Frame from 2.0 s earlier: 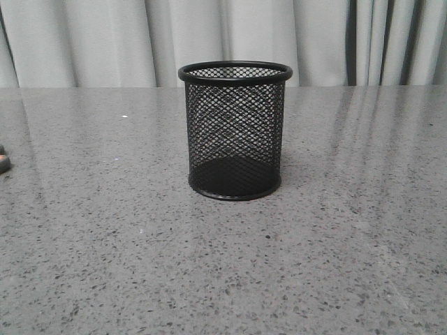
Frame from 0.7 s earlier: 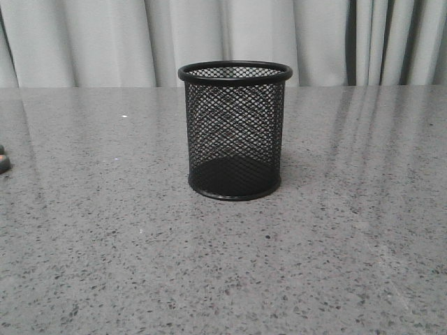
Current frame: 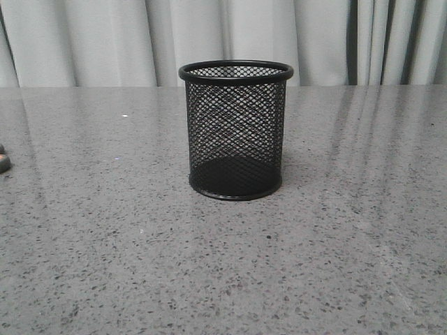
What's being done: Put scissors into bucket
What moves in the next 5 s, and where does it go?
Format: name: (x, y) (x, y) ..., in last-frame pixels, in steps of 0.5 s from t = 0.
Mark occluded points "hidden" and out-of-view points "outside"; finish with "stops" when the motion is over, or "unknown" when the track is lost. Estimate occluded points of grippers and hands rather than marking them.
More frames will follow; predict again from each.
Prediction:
gray and orange scissors: (3, 161) (3, 161) (3, 161) (3, 161) (3, 161) (3, 161) (4, 159) (13, 98) hidden hidden hidden

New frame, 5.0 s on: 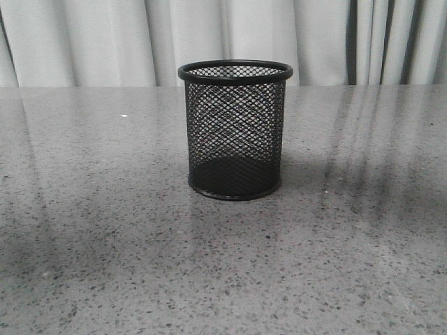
gray and orange scissors: hidden (253, 13) (259, 42) (270, 63) (273, 66) stops

